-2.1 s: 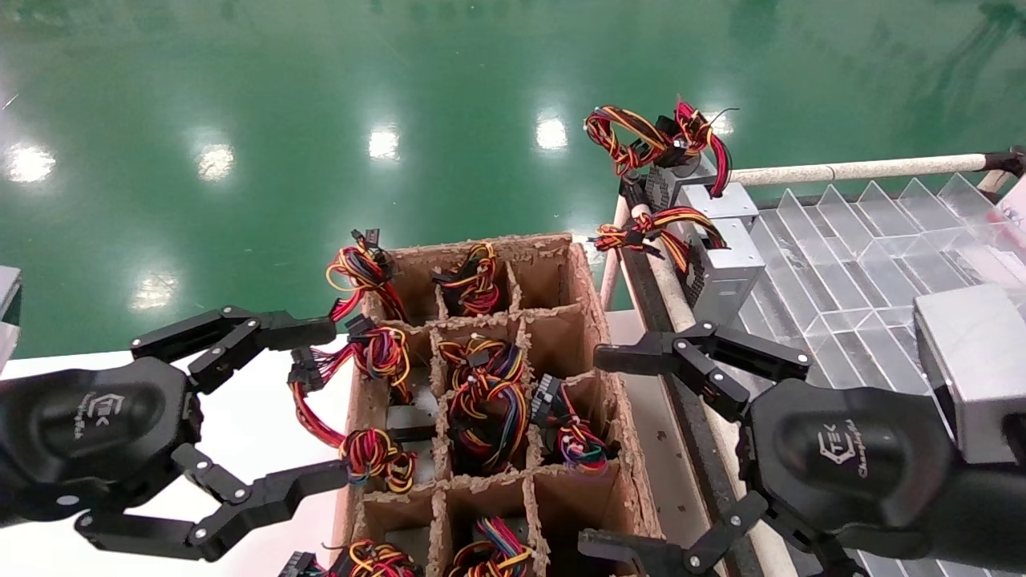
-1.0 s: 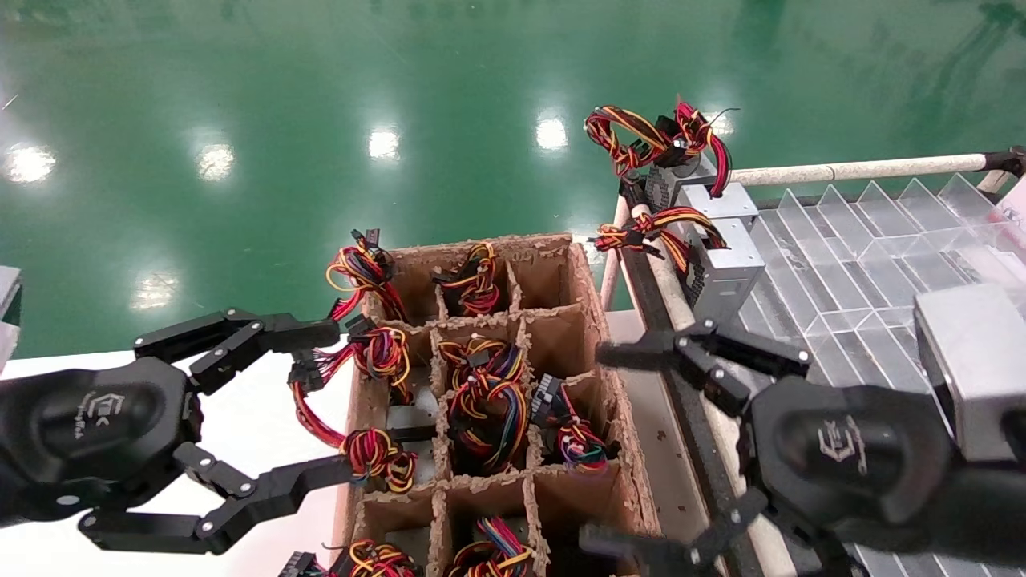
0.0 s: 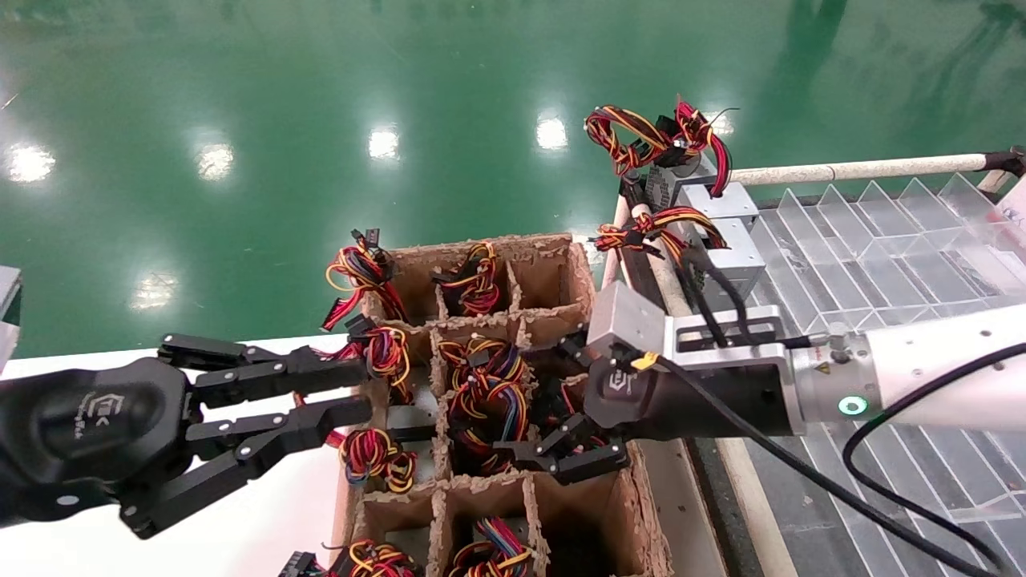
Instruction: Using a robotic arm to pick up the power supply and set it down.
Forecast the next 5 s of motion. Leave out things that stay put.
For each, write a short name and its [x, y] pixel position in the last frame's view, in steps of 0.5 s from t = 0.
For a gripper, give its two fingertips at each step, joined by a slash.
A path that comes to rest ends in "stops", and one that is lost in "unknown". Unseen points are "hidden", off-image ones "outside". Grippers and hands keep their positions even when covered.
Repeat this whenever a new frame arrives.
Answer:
gray power supply with colored cables: [487, 436] [487, 436] [487, 436] [486, 429] [513, 346] [581, 227] [732, 162] [827, 123] [858, 120] [837, 127] [782, 142]
robot's right gripper: [516, 443]/[534, 366] [508, 457]/[520, 396] [509, 443]/[515, 416] [503, 415]/[505, 407] [509, 279]/[511, 273] [650, 43]/[653, 36] outside outside outside [815, 26]/[819, 24] [780, 46]/[784, 44]

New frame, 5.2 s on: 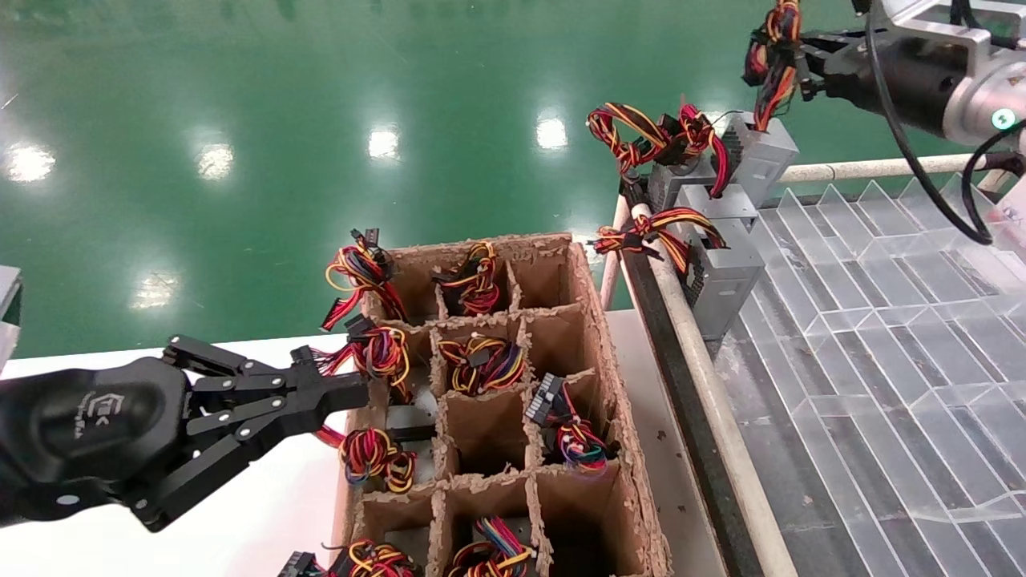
gray power supply with colored cables: [760, 147] [781, 162] [774, 159] [773, 157] [770, 155] [765, 152] [756, 154] [742, 168] stops
robot's right gripper: [799, 53]/[803, 50] [829, 71]/[834, 68] [828, 64]/[832, 61] [832, 56]/[836, 53] [806, 59]/[810, 56] [790, 45]/[792, 40] [763, 80]/[765, 76] [736, 94]/[737, 90] [738, 92]/[744, 79] [736, 96]/[754, 60] [713, 110]/[751, 55]

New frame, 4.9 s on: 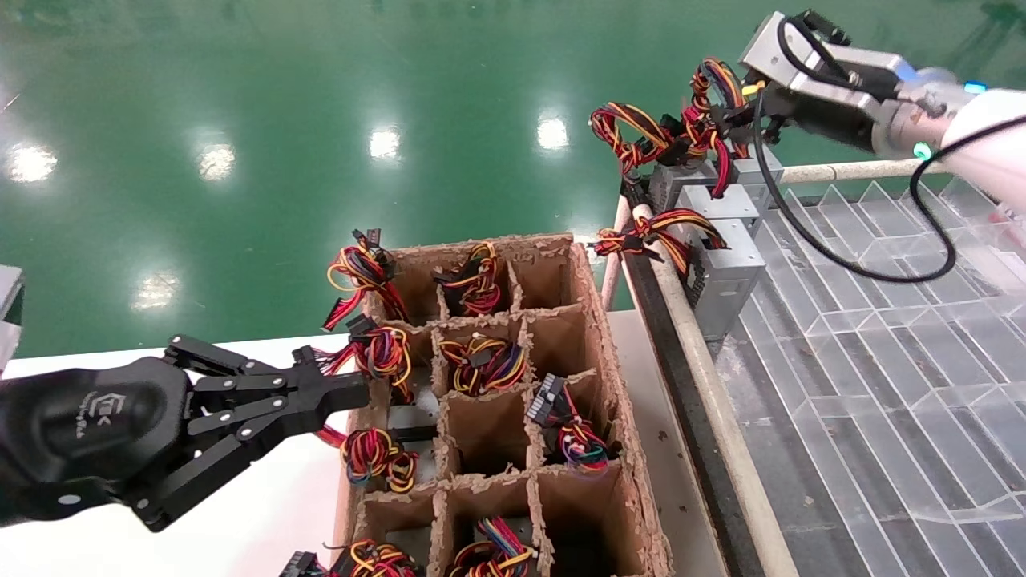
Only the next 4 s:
robot's left gripper: [366, 387]/[366, 380] [366, 387]/[366, 380] [366, 387]/[366, 380] [366, 389]/[365, 379] [365, 406]/[361, 363] [356, 439]/[347, 339] [344, 461]/[335, 327] stops
robot's right gripper: [720, 106]/[754, 53] [685, 128]/[733, 70] [651, 179]/[698, 115] [618, 314]/[650, 226] [614, 553]/[616, 400] [614, 548]/[617, 396] [613, 529]/[619, 384] stops

